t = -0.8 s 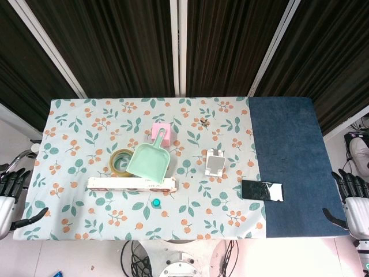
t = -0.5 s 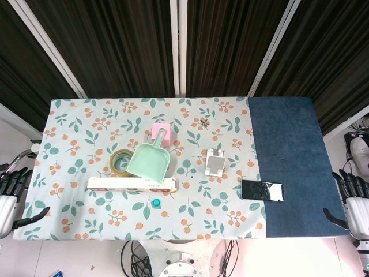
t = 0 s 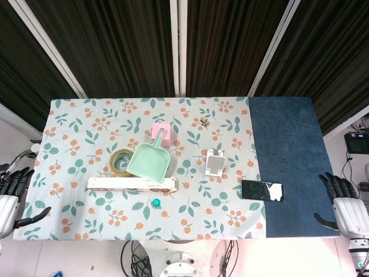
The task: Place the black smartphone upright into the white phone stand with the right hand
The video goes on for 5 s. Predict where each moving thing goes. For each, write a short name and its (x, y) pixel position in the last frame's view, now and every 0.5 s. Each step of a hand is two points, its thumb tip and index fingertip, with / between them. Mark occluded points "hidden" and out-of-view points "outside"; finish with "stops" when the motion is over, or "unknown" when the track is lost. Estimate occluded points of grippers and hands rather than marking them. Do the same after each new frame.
black smartphone: (262, 190) (262, 190) (262, 190) (262, 190) (262, 190) (262, 190) (261, 190) (259, 188) (261, 188) (259, 168) (253, 155)
left robot hand: (51, 207)/(34, 170) (53, 210)/(38, 174) (53, 212)/(39, 175) (51, 212)/(37, 176) (50, 212)/(35, 176) (50, 212)/(35, 176) (49, 212)/(34, 176) (48, 212)/(33, 177) (50, 212)/(35, 176) stops
right robot hand: (314, 214)/(319, 175) (290, 212)/(288, 173) (275, 210)/(271, 172) (269, 207)/(265, 170) (267, 206)/(265, 172) (267, 205)/(265, 175) (266, 203)/(265, 175) (264, 200)/(262, 175) (265, 200)/(263, 175) (267, 181)/(262, 155) (260, 159)/(249, 138)

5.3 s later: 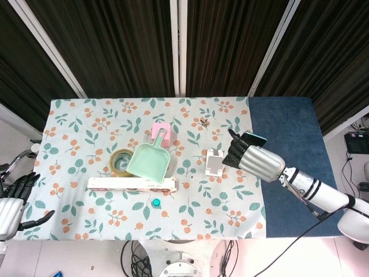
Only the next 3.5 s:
black smartphone: (244, 151) (232, 153) (226, 154) (223, 157) (221, 160) stops
left robot hand: (54, 211)/(40, 174) (50, 211)/(35, 175) (48, 213)/(32, 177) (46, 213)/(31, 177) (46, 214)/(31, 178) (44, 214)/(29, 178) stops
right robot hand: (249, 144)/(229, 129) (240, 147)/(208, 140) (236, 151)/(204, 139) (235, 155)/(202, 142) (233, 158)/(201, 145) stops

